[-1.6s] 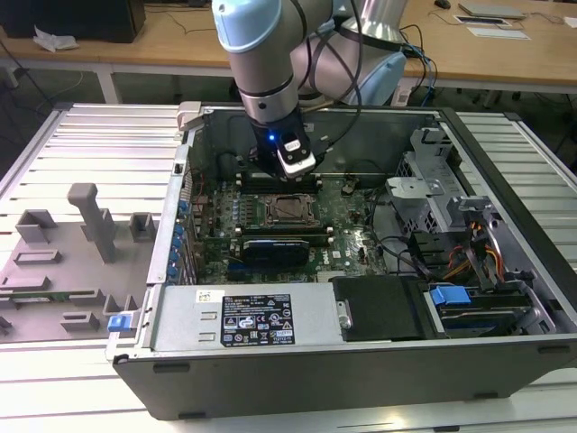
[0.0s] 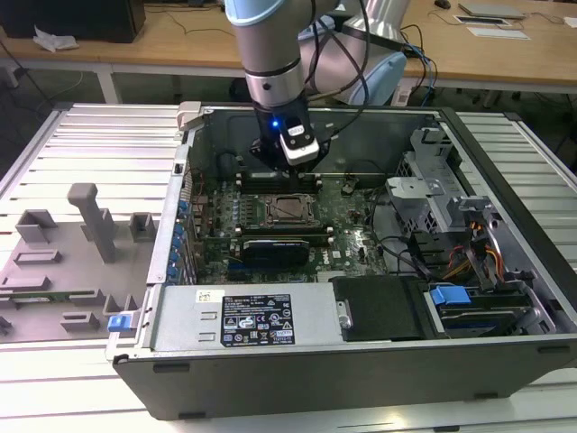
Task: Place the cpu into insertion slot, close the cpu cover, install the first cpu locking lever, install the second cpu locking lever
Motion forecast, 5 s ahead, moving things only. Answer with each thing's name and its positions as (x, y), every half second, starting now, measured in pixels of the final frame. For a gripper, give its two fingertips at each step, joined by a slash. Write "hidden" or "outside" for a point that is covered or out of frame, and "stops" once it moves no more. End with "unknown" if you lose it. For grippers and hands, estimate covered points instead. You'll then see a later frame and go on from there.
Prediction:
gripper: (298, 184)/(298, 184) (299, 182)/(298, 182) (293, 184)/(293, 184) (290, 185)/(290, 185) (290, 186)/(290, 186) (290, 189)/(290, 189) (290, 192)/(290, 192) (291, 195)/(290, 195) (291, 196)/(290, 196) (290, 199)/(289, 199) (289, 202)/(288, 202)

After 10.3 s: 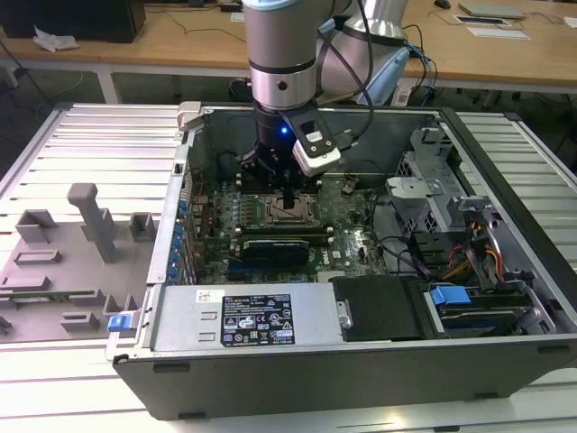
gripper: (289, 205)/(289, 205) (288, 207)/(287, 207) (286, 209)/(286, 209) (284, 212)/(284, 212) (282, 216)/(281, 216) (278, 219)/(278, 219) (274, 222)/(274, 222) (269, 221)/(268, 221) (265, 220)/(265, 220) (265, 217)/(264, 217) (265, 205)/(265, 205)

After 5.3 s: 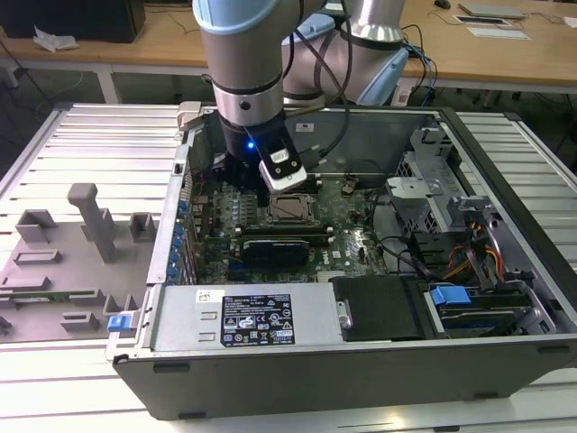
gripper: (265, 202)/(265, 202) (265, 203)/(265, 203) (265, 201)/(265, 201) (267, 201)/(266, 201) (269, 200)/(269, 200) (273, 203)/(273, 203) (279, 205)/(279, 205) (281, 211)/(280, 211) (278, 214)/(278, 214) (275, 217)/(274, 217) (272, 220)/(271, 220)

